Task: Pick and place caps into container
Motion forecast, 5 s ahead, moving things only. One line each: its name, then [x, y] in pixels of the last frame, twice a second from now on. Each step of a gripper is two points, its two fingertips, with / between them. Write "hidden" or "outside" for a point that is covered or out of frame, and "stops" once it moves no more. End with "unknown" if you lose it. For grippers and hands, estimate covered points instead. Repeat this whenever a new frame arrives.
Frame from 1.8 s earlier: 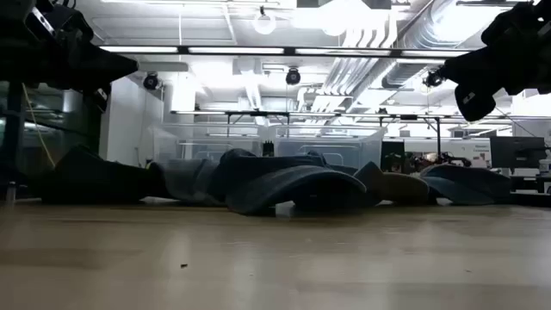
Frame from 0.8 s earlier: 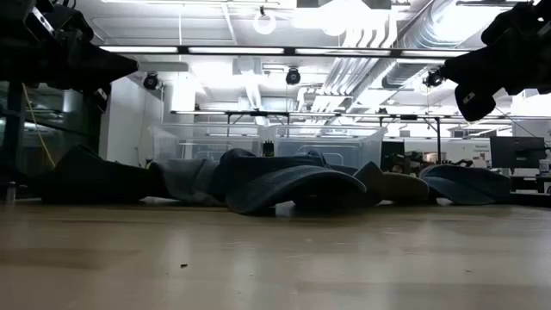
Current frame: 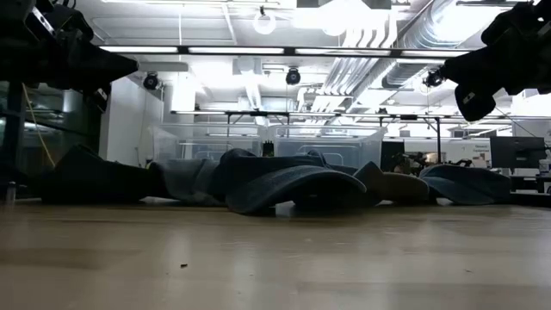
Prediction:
robot's right gripper: [447, 66]/[442, 71] [447, 66]/[442, 71] [447, 66]/[442, 71] [447, 66]/[442, 71] [447, 66]/[442, 71] [447, 66]/[442, 71] [446, 66]/[442, 71] [444, 66]/[440, 71] [443, 44]/[440, 47] [435, 26]/[425, 35] [384, 56]/[381, 77]

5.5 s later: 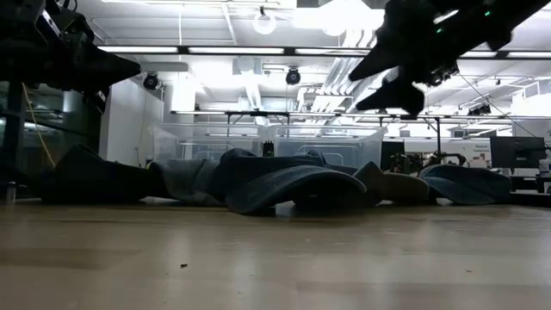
dark blue baseball cap: [286, 182] [286, 182] [286, 182] [286, 182] [286, 182] [286, 182] [286, 182] [286, 182] [283, 181] [269, 182] [264, 177]
robot's right gripper: [346, 81]/[353, 109] [330, 117]/[341, 145] [315, 138]/[325, 164] [295, 150]/[306, 172] [303, 136]/[314, 159] [312, 144]/[325, 166] [310, 153]/[325, 169] [307, 154]/[326, 173] [296, 143]/[312, 170] [297, 140]/[309, 165] [305, 150]/[305, 151]

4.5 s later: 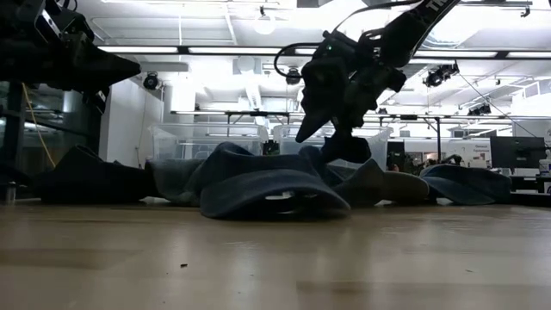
dark blue baseball cap: [268, 182] [263, 176] [260, 166] [291, 136] [286, 107] [276, 78] [271, 64] [270, 42] [269, 9] [265, 0] [256, 0]
robot's left gripper: [139, 73]/[139, 73] [139, 73]/[139, 73] [139, 73]/[139, 73] [139, 73]/[139, 73] [139, 74]/[139, 73] [139, 74]/[139, 73] [142, 74]/[141, 74] [146, 59]/[141, 36] [157, 57]/[153, 23] [181, 43]/[180, 7] [225, 28]/outside
robot's right gripper: [298, 141]/[309, 164] [305, 149]/[305, 150] [304, 118]/[304, 118] [307, 59]/[307, 59] [306, 32]/[306, 32] [296, 11]/[296, 11] [293, 1]/[293, 2] outside outside outside outside

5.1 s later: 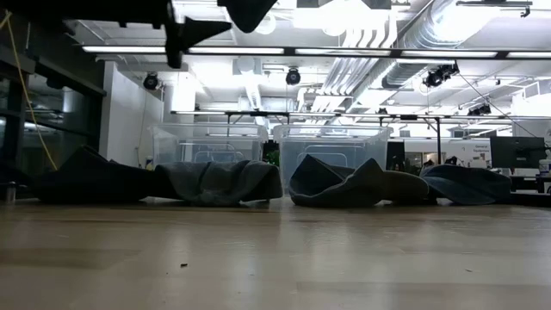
dark blue baseball cap: [254, 0] hidden hidden hidden [274, 0] [265, 0] [252, 7] [227, 20] [220, 48] [238, 90] [248, 108]
robot's left gripper: [235, 25]/outside [251, 26]/outside outside outside outside outside outside [229, 8]/[229, 8] [229, 55]/[229, 55] [244, 101]/[244, 101] [252, 119]/[252, 119]

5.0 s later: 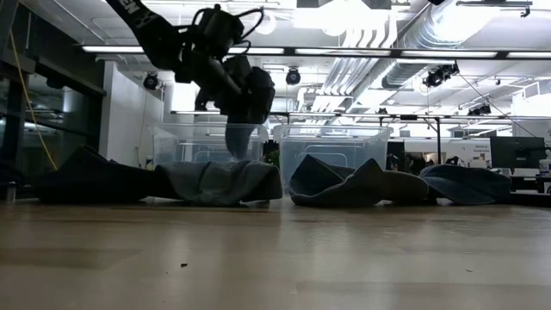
dark blue baseball cap: [248, 108] [248, 111] [249, 113] [246, 116] [242, 118] [238, 121] [231, 127] [230, 137] [227, 142] [219, 138] [214, 136]
robot's left gripper: [252, 119]/[252, 119] [256, 122]/[256, 122] [245, 121]/[256, 122] [245, 108]/[262, 111] [239, 100]/[258, 103] [213, 90]/[234, 99] [215, 96]/[236, 102] [199, 126]/[223, 125] [201, 143]/[223, 137] [198, 118]/[218, 112] [199, 112]/[217, 105]

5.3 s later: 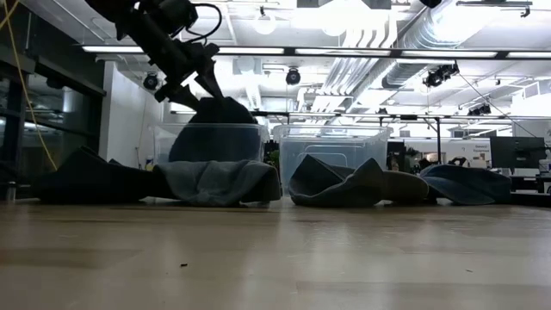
dark blue baseball cap: [214, 137] [208, 160] stops
robot's left gripper: [206, 112]/[222, 101] [204, 113]/[220, 99] [200, 75]/[212, 56] [155, 62]/[168, 40] [110, 86]/[126, 71] [85, 121]/[96, 118] [77, 143]/[81, 152] [78, 152]/[81, 167] [75, 164]/[83, 182] [68, 189]/[81, 204] [63, 200]/[63, 201]

